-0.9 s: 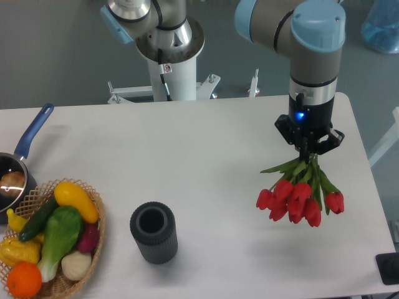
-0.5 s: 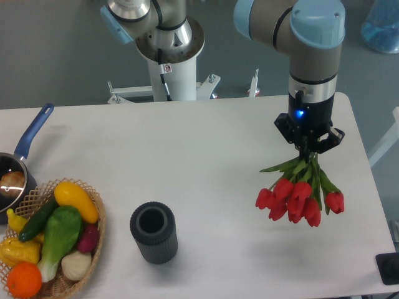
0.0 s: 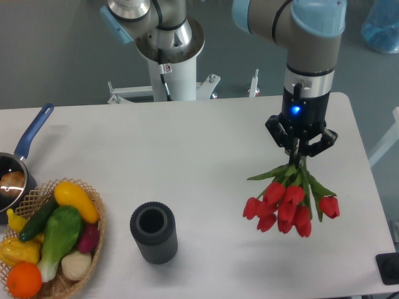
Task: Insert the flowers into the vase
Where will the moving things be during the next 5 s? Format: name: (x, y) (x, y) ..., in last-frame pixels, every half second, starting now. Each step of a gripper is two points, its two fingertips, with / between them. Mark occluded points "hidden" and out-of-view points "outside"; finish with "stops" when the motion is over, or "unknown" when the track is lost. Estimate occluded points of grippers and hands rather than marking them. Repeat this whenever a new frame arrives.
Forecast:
red tulip bouquet: (291, 198) (254, 214) (212, 209) (170, 204) (128, 199) (126, 209) (126, 215) (128, 214) (130, 214) (135, 212) (138, 212)
gripper: (294, 164)/(294, 164) (251, 179)/(251, 179) (202, 173)/(202, 173) (151, 175)/(151, 175) (150, 191)/(150, 191) (150, 202)/(150, 202) (143, 207)/(143, 207) (143, 206)/(143, 206) (146, 207)/(146, 207) (150, 207)/(150, 207) (152, 206)/(151, 206)

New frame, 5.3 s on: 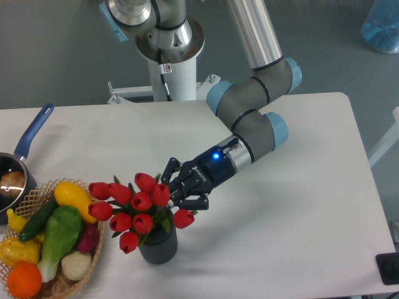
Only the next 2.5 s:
gripper: (156, 208)/(152, 203) (192, 215)/(167, 185) (229, 205)/(199, 179) (259, 182)/(224, 161) (307, 171)/(270, 156) (374, 157)/(335, 146)

